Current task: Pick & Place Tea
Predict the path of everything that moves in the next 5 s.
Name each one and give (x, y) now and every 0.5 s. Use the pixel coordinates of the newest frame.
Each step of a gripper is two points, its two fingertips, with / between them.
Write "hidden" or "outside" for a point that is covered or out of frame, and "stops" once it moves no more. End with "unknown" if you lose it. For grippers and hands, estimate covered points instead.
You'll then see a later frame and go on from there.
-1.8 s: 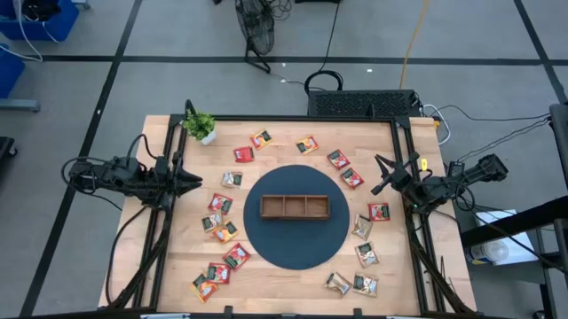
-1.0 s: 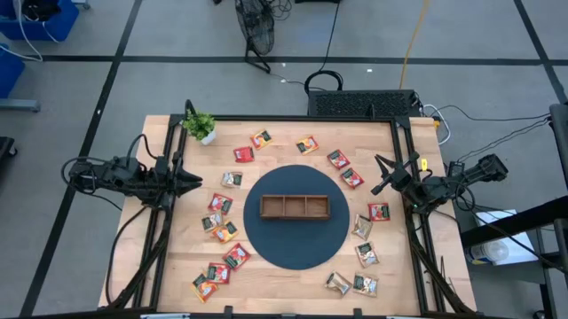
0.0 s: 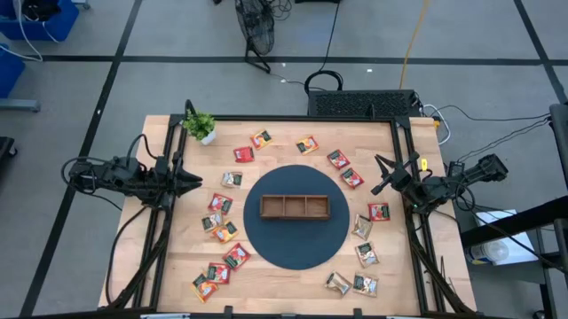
robot's right gripper: (374, 157)/(374, 157) (374, 157)/(374, 157) (374, 157)/(374, 157) (374, 157)/(374, 157) (374, 157)/(374, 157) (374, 157)/(374, 157) (374, 157)/(374, 157) (372, 158)/(373, 158) (364, 175)/(364, 175) (355, 161)/(359, 155) (324, 156)/(333, 146)

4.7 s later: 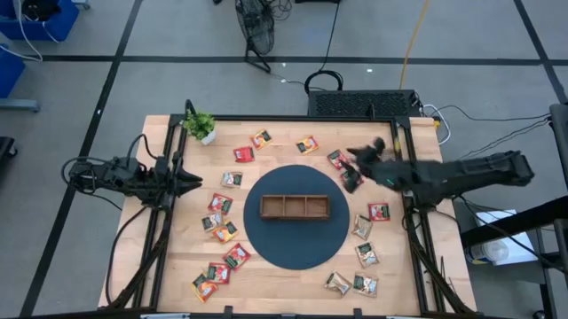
red tea packet: (338, 159) (338, 159) (338, 159) (337, 159) (329, 158) (304, 167) (282, 188) (277, 201) (275, 208) stops
robot's left gripper: (205, 180)/(204, 184) (205, 180)/(204, 184) (205, 180)/(204, 184) (205, 180)/(204, 184) (205, 180)/(204, 184) (203, 174)/(202, 178) (195, 164)/(194, 168) (196, 158)/(196, 162) (237, 174)/(237, 181) (274, 192)/(273, 206) (271, 204)/(268, 215)
robot's right gripper: (335, 157)/(343, 147) (330, 162)/(339, 153) (333, 169)/(342, 160) (337, 165)/(342, 161) (333, 161)/(334, 160) (298, 178)/(299, 177) (281, 196)/(281, 194) (277, 207)/(277, 206) (277, 213)/(277, 212) stops

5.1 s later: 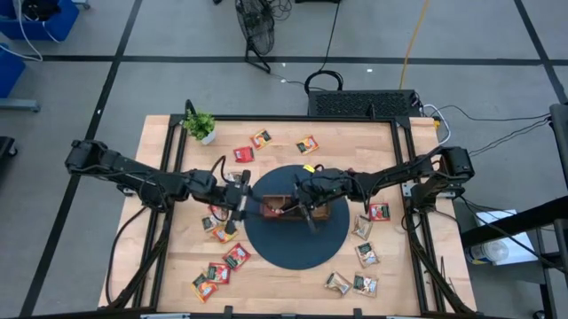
red tea packet: (275, 210) (275, 211) (274, 215) (273, 216) (275, 215) (275, 206) (275, 200) stops
robot's left gripper: (269, 206)/(266, 217) (271, 193)/(270, 205) (267, 211)/(262, 222) (268, 210)/(263, 220) (272, 210)/(268, 219) (272, 205)/(272, 205) (270, 198)/(270, 199) (275, 200)/(275, 200) (274, 199)/(274, 199) (272, 195)/(272, 195) (274, 194)/(274, 198)
robot's right gripper: (277, 213)/(277, 212) (279, 220)/(278, 219) (278, 220)/(278, 219) (278, 219)/(277, 218) (278, 219)/(277, 217) (277, 216)/(275, 210) (279, 202)/(278, 195) stops

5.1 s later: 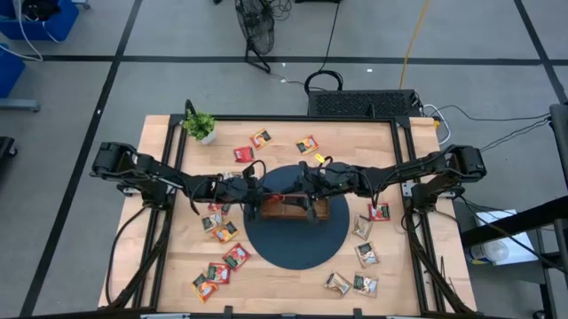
red tea packet: hidden hidden hidden hidden hidden hidden (330, 171) (319, 168) (301, 162) (302, 146) (299, 142)
robot's left gripper: (274, 192)/(275, 197) (272, 184)/(273, 192) (248, 171)/(249, 180) (253, 176)/(254, 184) (255, 177)/(255, 186) (255, 177)/(255, 185) (255, 177)/(255, 185) (260, 179)/(260, 188) (272, 184)/(272, 193) (273, 152)/(275, 158) (290, 146)/(293, 152)
robot's right gripper: (280, 201)/(280, 194) (287, 201)/(287, 194) (330, 179)/(333, 172) (343, 185)/(350, 176) (351, 186)/(358, 178) (352, 186)/(357, 181) (348, 184)/(349, 183) (304, 199)/(304, 199) (295, 179)/(295, 179) (304, 146)/(304, 146) (299, 147)/(299, 147)

